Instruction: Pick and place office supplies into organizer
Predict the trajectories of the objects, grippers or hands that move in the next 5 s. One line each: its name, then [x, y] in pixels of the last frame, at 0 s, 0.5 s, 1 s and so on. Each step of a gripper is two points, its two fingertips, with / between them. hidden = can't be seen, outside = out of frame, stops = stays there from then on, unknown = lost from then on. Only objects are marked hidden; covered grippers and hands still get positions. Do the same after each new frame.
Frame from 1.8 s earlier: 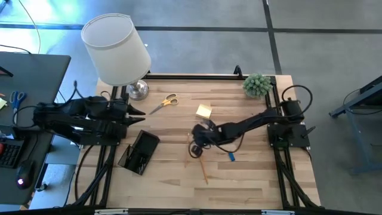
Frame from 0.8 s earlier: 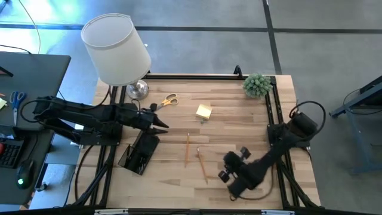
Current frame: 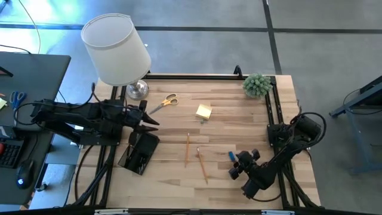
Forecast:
blue eraser: [232, 156] [231, 156] [230, 157] [223, 156] [208, 149] [190, 150] [179, 153] [176, 152] stops
robot's left gripper: [159, 125]/[158, 129] [157, 125]/[156, 129] [157, 125]/[156, 129] [157, 125]/[156, 129] [161, 125]/[160, 129] [171, 139]/[170, 143] [172, 147]/[171, 150] stops
robot's right gripper: [231, 158]/[236, 155] [228, 158]/[232, 154] [229, 157]/[231, 156] [223, 156]/[226, 154] [207, 149]/[210, 146] [186, 155]/[187, 152] [178, 157]/[179, 153] [176, 153]/[177, 149] [176, 150]/[177, 147] [174, 151]/[175, 147] [173, 151]/[174, 147]

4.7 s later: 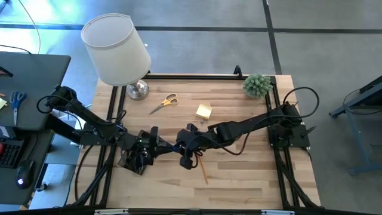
robot's left gripper: [174, 148]/[173, 151] [174, 148]/[173, 150] [173, 149]/[173, 149] [168, 151]/[168, 151] [146, 154]/[146, 154] [136, 163]/[136, 163] [137, 167]/[137, 167] [141, 164]/[139, 166] [145, 158]/[139, 166] [154, 155]/[148, 162] [174, 151]/[173, 157]
robot's right gripper: [173, 151]/[174, 147] [173, 151]/[174, 147] [173, 151]/[174, 147] [180, 155]/[181, 146] [184, 156]/[185, 149] [184, 158]/[185, 150] [185, 157]/[185, 150] [185, 157]/[186, 150] [186, 157]/[186, 150] [186, 157]/[187, 149] [204, 158]/[206, 151]

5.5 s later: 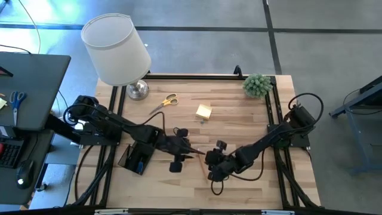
orange pencil: [202, 165] [202, 165] [202, 165] [202, 165] [202, 165] [202, 165] [202, 161] [201, 153] [201, 145] [200, 144] [196, 136]
robot's left gripper: [194, 152]/[194, 156] [192, 150]/[192, 150] [177, 141]/[176, 142] [169, 144]/[169, 144] [166, 155]/[165, 156] [168, 154]/[168, 154] [169, 153]/[169, 153] [169, 153]/[169, 154] [172, 150]/[171, 150] [177, 138]/[176, 139] [180, 126]/[176, 136]
robot's right gripper: [205, 163]/[206, 156] [207, 163]/[210, 158] [195, 163]/[198, 159] [187, 169]/[191, 165] [191, 168]/[195, 164] [202, 167]/[207, 164] [201, 165]/[206, 162] [205, 162]/[206, 161] [202, 147]/[203, 147] [201, 145]/[202, 145] [198, 138]/[198, 138]

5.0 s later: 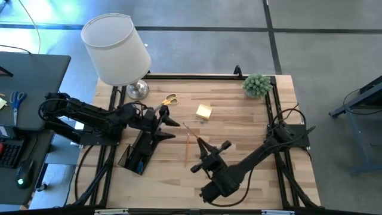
orange pencil: [196, 136] hidden [153, 150] [153, 150] [153, 150] [153, 150] [153, 150] [153, 150] [153, 150] [154, 147] [158, 142]
robot's left gripper: [180, 126]/[176, 136] [186, 127]/[181, 138] [178, 132]/[174, 143] [157, 126]/[153, 137] [148, 124]/[145, 134] [150, 123]/[148, 133] [150, 124]/[147, 134] [150, 124]/[148, 134] stops
robot's right gripper: [198, 138]/[198, 138] [194, 136]/[194, 136] [194, 140]/[195, 139] [171, 150]/[173, 147] [162, 153]/[163, 151] [156, 163]/[157, 159] [154, 162]/[157, 157] [156, 162]/[158, 157] [159, 158]/[162, 153] [162, 154]/[162, 153] [167, 150]/[167, 149]

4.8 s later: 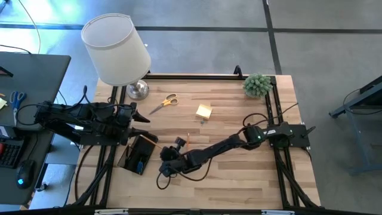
orange pencil: [156, 144] [162, 139] [168, 133] [174, 128] [174, 128] [174, 130] [172, 130] [165, 131] [159, 133] [159, 132] [156, 131]
robot's left gripper: [150, 122]/[148, 132] [150, 118]/[147, 129] [161, 120]/[158, 131] [174, 121]/[171, 130] [174, 120]/[172, 125] [174, 127]/[174, 127] [173, 131]/[173, 131] [160, 128]/[160, 128] [158, 130]/[158, 130] [158, 128]/[158, 128] [159, 125]/[159, 126]
robot's right gripper: [163, 150]/[164, 149] [180, 147]/[180, 147] [186, 142]/[187, 142] [185, 138]/[185, 138] [185, 137]/[186, 137] [183, 137]/[184, 136] [183, 139]/[186, 135] [186, 139]/[189, 135] [182, 130]/[184, 127] [167, 133]/[169, 131] [162, 134]/[162, 134]

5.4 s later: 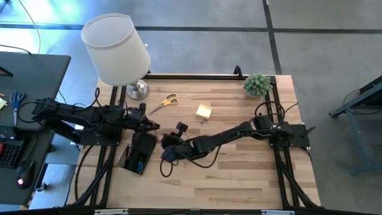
orange pencil: [155, 130] [141, 135] [127, 138] [133, 140] [137, 134] [146, 128] [140, 136] [134, 142] [128, 145] hidden hidden
robot's left gripper: [159, 127]/[159, 127] [148, 134]/[148, 134] [130, 145]/[130, 145] [136, 139]/[136, 139] [140, 132]/[140, 132] [154, 123]/[154, 123] [144, 137]/[144, 138] [139, 137]/[139, 137] [138, 137]/[138, 137] [136, 145]/[136, 146] [138, 149]/[138, 152]
robot's right gripper: [164, 133]/[164, 133] [176, 129]/[176, 129] [182, 127]/[182, 127] [182, 127]/[182, 127] [189, 127]/[189, 127] [181, 121]/[181, 120] [175, 111]/[175, 111] [166, 120]/[166, 120] [168, 128]/[168, 128] [169, 134]/[169, 134] [170, 138]/[170, 138]

